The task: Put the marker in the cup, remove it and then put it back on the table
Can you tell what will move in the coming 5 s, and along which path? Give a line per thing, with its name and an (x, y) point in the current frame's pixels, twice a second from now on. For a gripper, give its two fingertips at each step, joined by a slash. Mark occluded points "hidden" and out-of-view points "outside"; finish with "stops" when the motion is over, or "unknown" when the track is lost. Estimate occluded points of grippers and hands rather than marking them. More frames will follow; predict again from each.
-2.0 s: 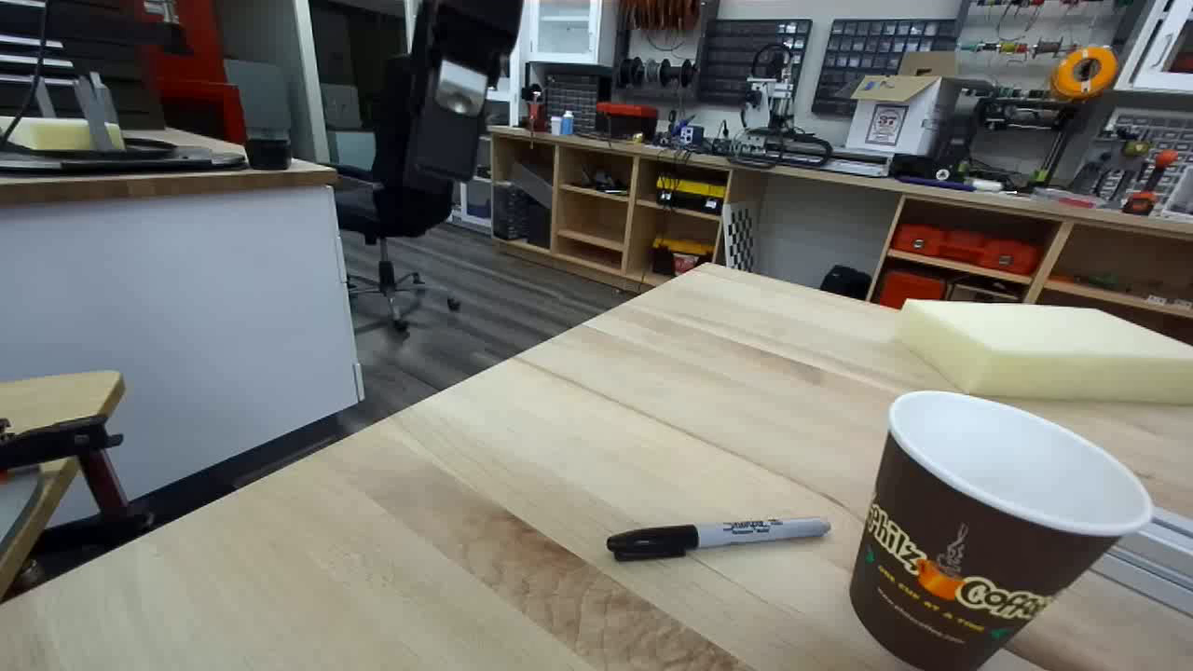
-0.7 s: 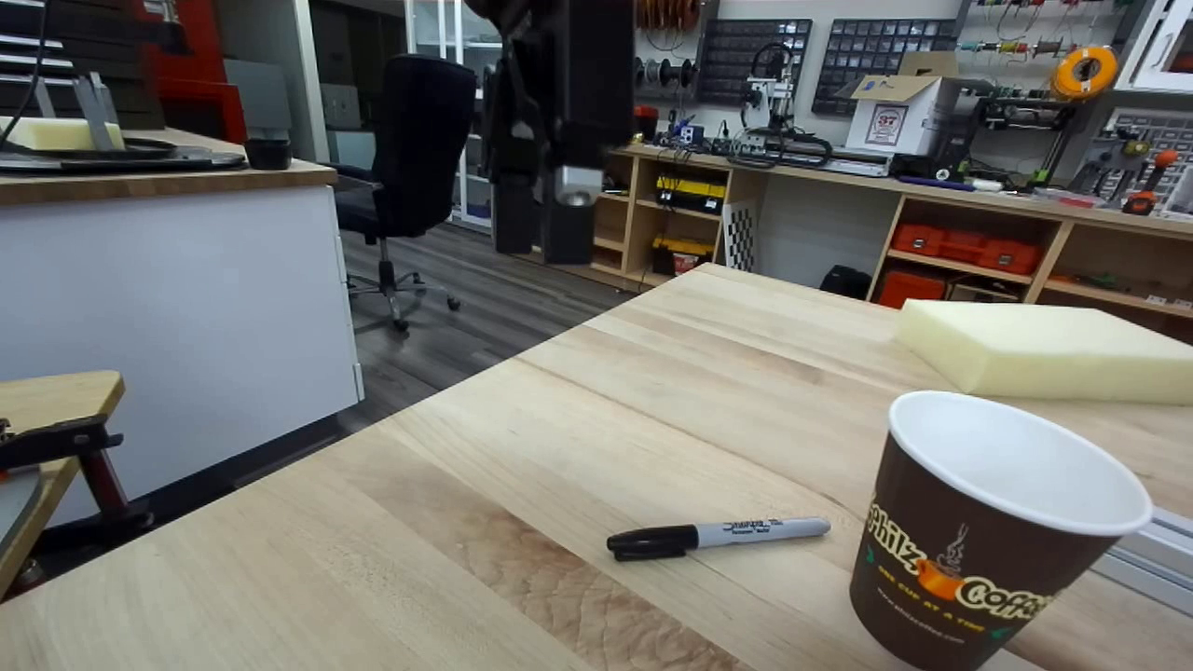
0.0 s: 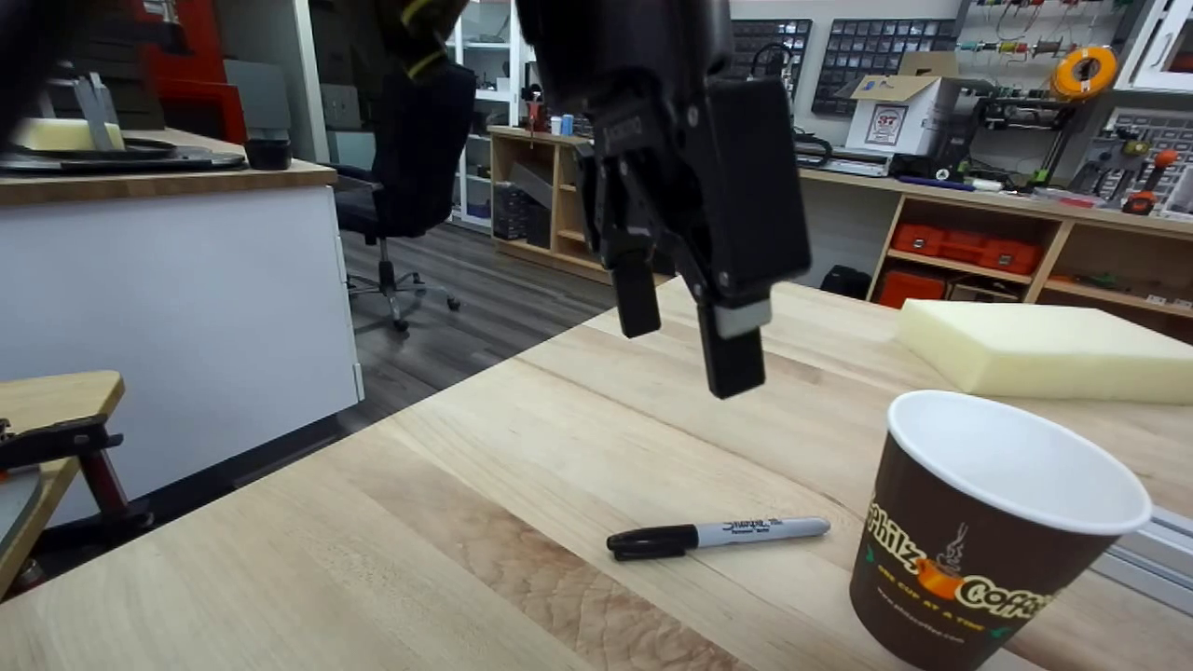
gray Sharpie marker with black cap: (719, 537) (719, 537) (719, 537) (719, 537) (728, 552) (710, 571) (698, 561) (659, 473) (666, 435) (716, 434) (746, 413)
black two-finger robot gripper: (641, 332)/(738, 391) (655, 385)/(726, 494) (639, 455)/(708, 587) (644, 501)/(693, 609) (657, 541)/(682, 605) (641, 574)/(651, 607) (621, 572)/(632, 597) (584, 476)/(597, 496) (587, 437)/(602, 456) (631, 440)/(649, 458) (658, 417)/(679, 436)

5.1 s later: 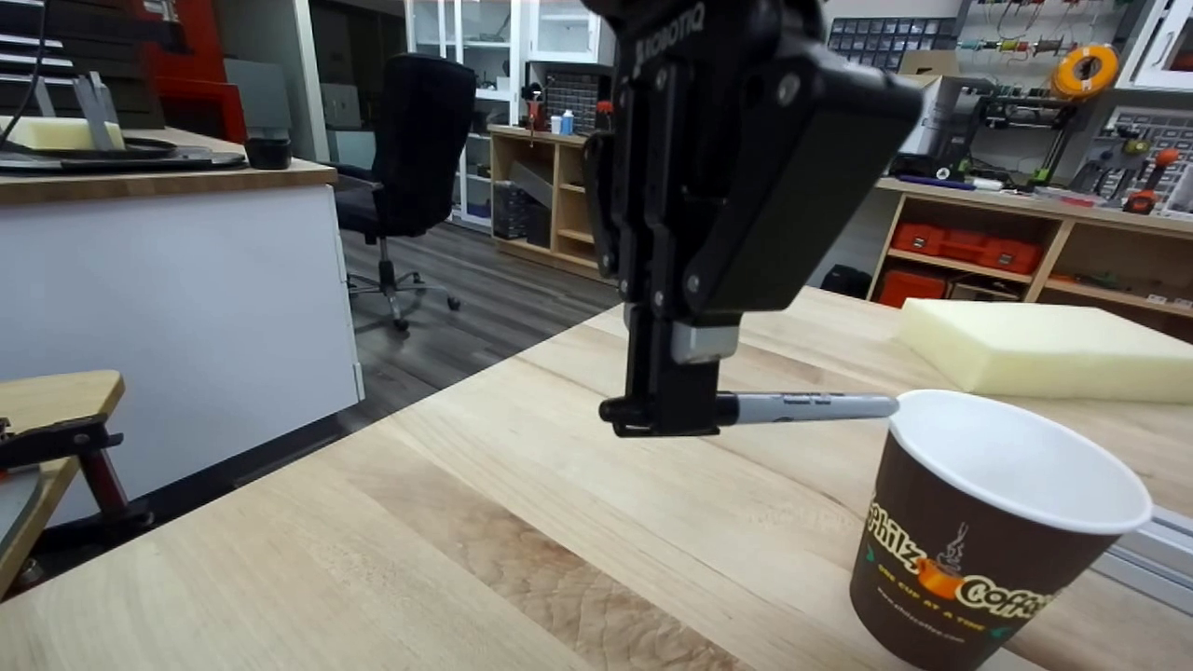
gray Sharpie marker with black cap: (749, 410) (811, 384) (859, 368) (876, 379) (898, 388) (906, 388) (906, 392) (908, 400) (929, 430) (987, 477) (1028, 502)
black two-finger robot gripper: (662, 414)/(682, 432) (715, 389)/(742, 407) (764, 370)/(795, 388) (787, 376)/(817, 395) (810, 381)/(843, 400) (821, 378)/(855, 399) (826, 377)/(861, 399) (833, 382)/(869, 404) (832, 377)/(894, 416) (837, 347)/(996, 410) (864, 316)/(1116, 387)

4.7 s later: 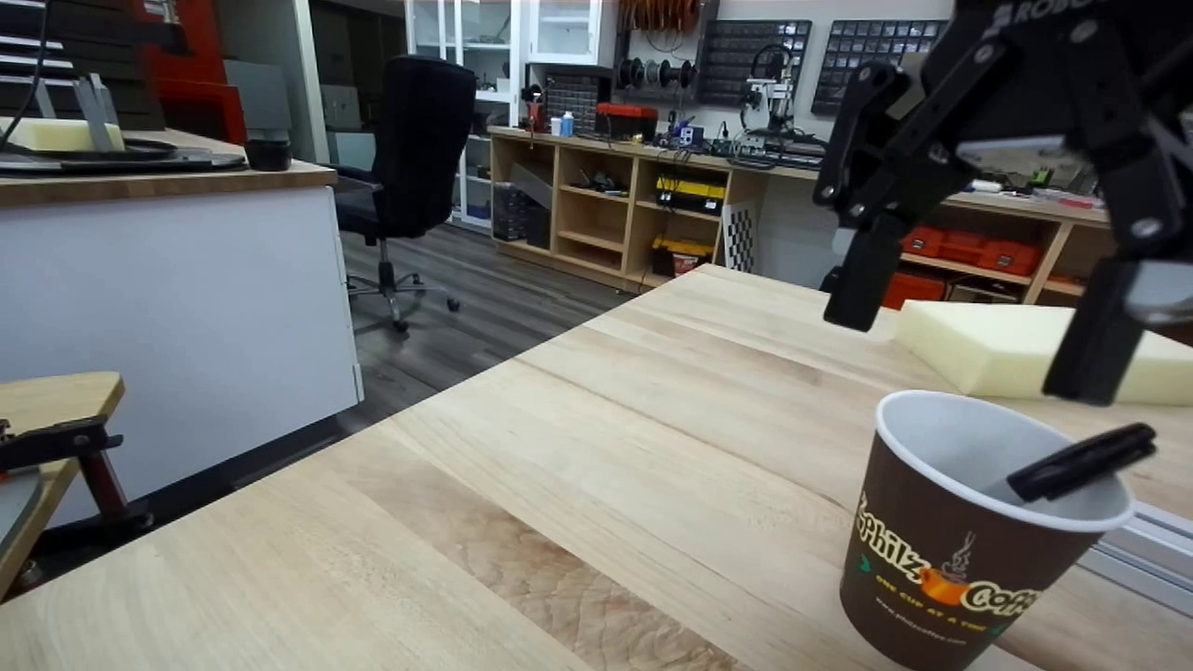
black two-finger robot gripper: (846, 324)/(1077, 397) (879, 308)/(1150, 378) (910, 309)/(1191, 380) (940, 337)/(1191, 412) (974, 372)/(1191, 450) (975, 365)/(1191, 438) (948, 330)/(1191, 403) (906, 316)/(1191, 417) (899, 309)/(1191, 412) (904, 307)/(1191, 411) (919, 323)/(1191, 428)

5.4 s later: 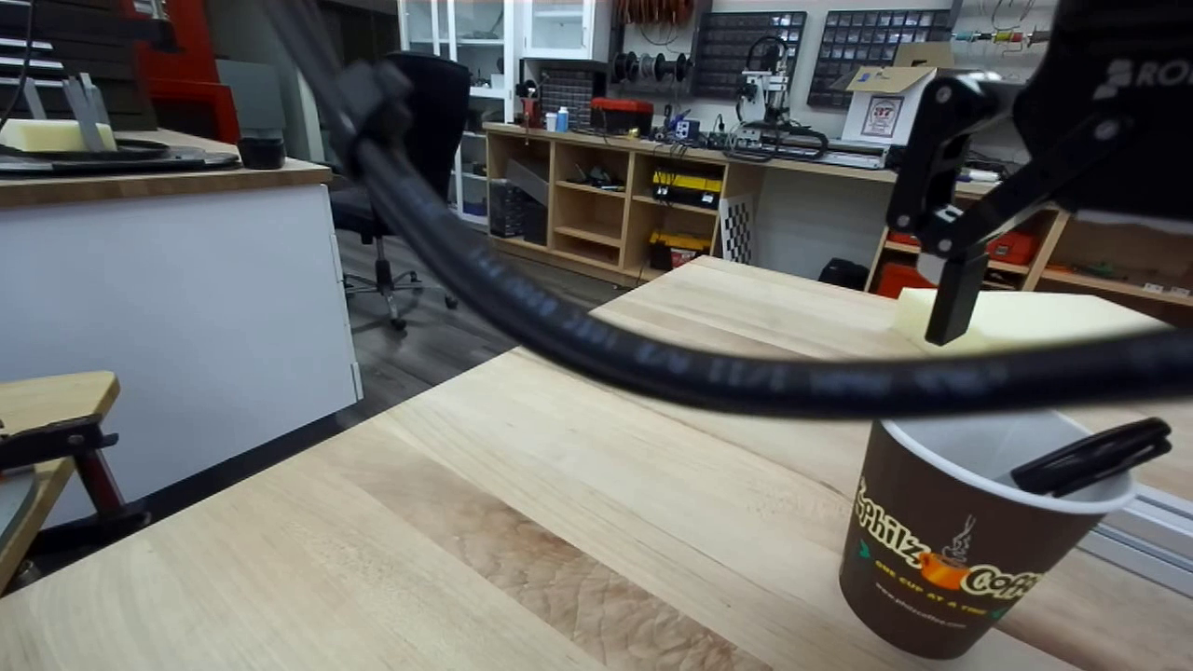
gray Sharpie marker with black cap: (1033, 492) (1040, 500) (1048, 509) (1055, 517) (1050, 520) (1045, 524) (1023, 510) (991, 486) (963, 452) (946, 428) (933, 384)
brown paper coffee cup: (975, 514) (1002, 540) (1030, 565) (1055, 589) (1052, 593) (1049, 597) (1043, 602) (1036, 607) (1024, 611) (1017, 614) (1031, 627)
black two-finger robot gripper: (943, 341)/(1191, 449) (993, 365)/(1176, 442) (1042, 388)/(1160, 435) (1088, 410)/(1144, 429) (1080, 417)/(1139, 437) (1073, 423)/(1133, 445) (1049, 402)/(1110, 421) (1018, 368)/(1078, 382) (984, 333)/(1044, 340) (958, 300)/(1016, 299) (934, 253)/(988, 243)

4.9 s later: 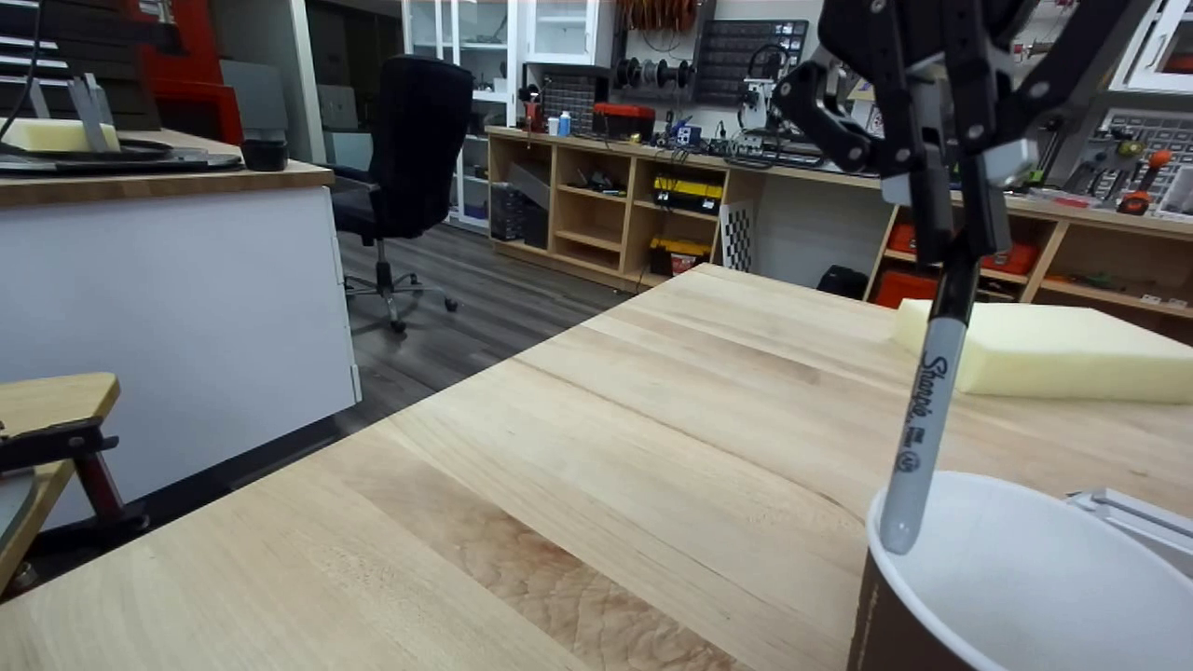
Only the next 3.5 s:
gray Sharpie marker with black cap: (932, 393) (936, 326) (882, 287) (797, 287) (712, 287) (716, 338) (719, 370) (721, 371)
black two-finger robot gripper: (936, 261)/(990, 252) (921, 202)/(971, 189) (871, 188)/(912, 179) (799, 200)/(829, 197) (727, 213)/(746, 214) (692, 209)/(751, 217) (662, 205)/(762, 218) (645, 201)/(775, 218)

